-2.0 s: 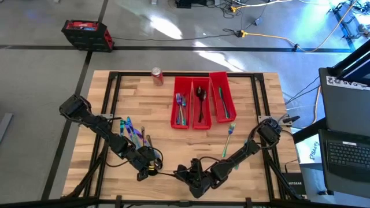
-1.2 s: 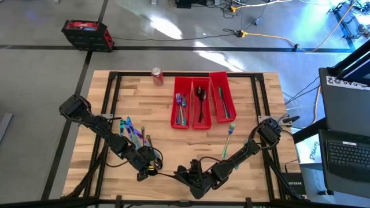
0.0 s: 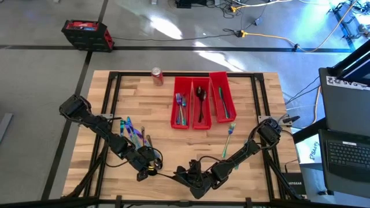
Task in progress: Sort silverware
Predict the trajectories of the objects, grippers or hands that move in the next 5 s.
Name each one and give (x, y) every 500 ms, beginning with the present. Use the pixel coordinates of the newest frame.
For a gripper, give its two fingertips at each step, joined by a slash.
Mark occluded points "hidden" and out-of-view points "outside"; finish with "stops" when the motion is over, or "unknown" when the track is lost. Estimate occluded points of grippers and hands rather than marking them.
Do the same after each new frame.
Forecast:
dark metal spoon: (164, 175) (164, 175) (164, 174) (164, 173) (164, 173) (169, 173) (182, 156) (194, 131) (197, 115) (201, 103) (201, 104)
robot's left gripper: (153, 169)/(153, 169) (153, 169)/(153, 169) (153, 169)/(153, 169) (154, 172)/(154, 174) (157, 168)/(155, 174) (159, 155)/(156, 161) (158, 153)/(157, 159) (159, 151)/(158, 157) (157, 150)/(157, 155) stops
robot's right gripper: (172, 178)/(174, 179) (173, 178)/(173, 178) (173, 177)/(173, 177) (173, 177)/(173, 177) (175, 178)/(175, 178) (181, 182)/(181, 182) (193, 166)/(193, 166) (209, 133)/(209, 133) (216, 110)/(216, 110) (212, 104)/(212, 104) (211, 103)/(211, 103)

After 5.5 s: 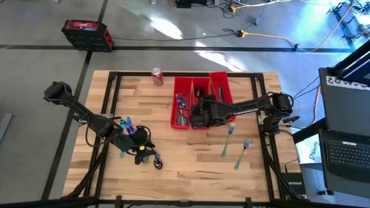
robot's left gripper: (155, 147)/(156, 153) (155, 147)/(156, 152) (155, 146)/(156, 152) (155, 146)/(156, 152) (154, 149)/(154, 156) (149, 153)/(149, 160) (141, 155)/(142, 161) (142, 156)/(143, 158) (145, 157)/(145, 157) (144, 155)/(144, 155) (146, 160)/(146, 161)
robot's right gripper: (208, 102)/(208, 102) (207, 103)/(207, 103) (205, 104)/(207, 104) (202, 106)/(208, 104) (200, 111)/(207, 108) (170, 148)/(175, 142) (163, 152)/(167, 146) (162, 149)/(166, 143) stops

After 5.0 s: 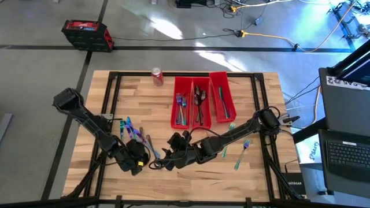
dark metal spoon: (143, 146) (144, 150) (145, 153) (146, 155) (147, 157) (149, 159) stops
robot's left gripper: (146, 160)/(146, 161) (143, 166)/(143, 166) (140, 167)/(140, 167) stops
robot's right gripper: (162, 149)/(167, 143) (163, 148)/(167, 142) (165, 148)/(169, 142) (165, 148)/(169, 142) (165, 148)/(170, 142) (169, 150)/(174, 145) (161, 154)/(168, 148) (157, 153)/(164, 149) (156, 153)/(161, 150) (157, 153)/(161, 151) (156, 156)/(160, 154)

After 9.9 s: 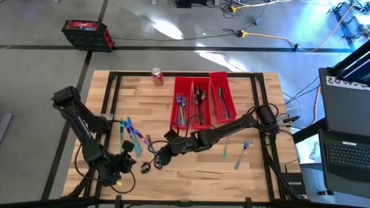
dark metal spoon: (153, 159) (162, 150) (179, 136) (192, 123) (205, 111) (218, 98) (217, 100) (208, 102) (203, 104) stops
robot's left gripper: (137, 161)/(137, 162) (137, 164)/(137, 164) (137, 171)/(137, 171) (138, 165)/(138, 165) (142, 159)/(142, 159) (149, 146)/(149, 146) (144, 138)/(144, 138) (140, 134)/(140, 134) (140, 133)/(140, 133) stops
robot's right gripper: (158, 153)/(158, 153) (165, 145)/(165, 145) (181, 134)/(181, 134) (197, 116)/(197, 116) (208, 105)/(208, 105) (220, 94)/(220, 94) (218, 98)/(218, 98) (209, 93)/(209, 93) (207, 90)/(207, 90) (203, 92)/(204, 92) (200, 95)/(203, 94)

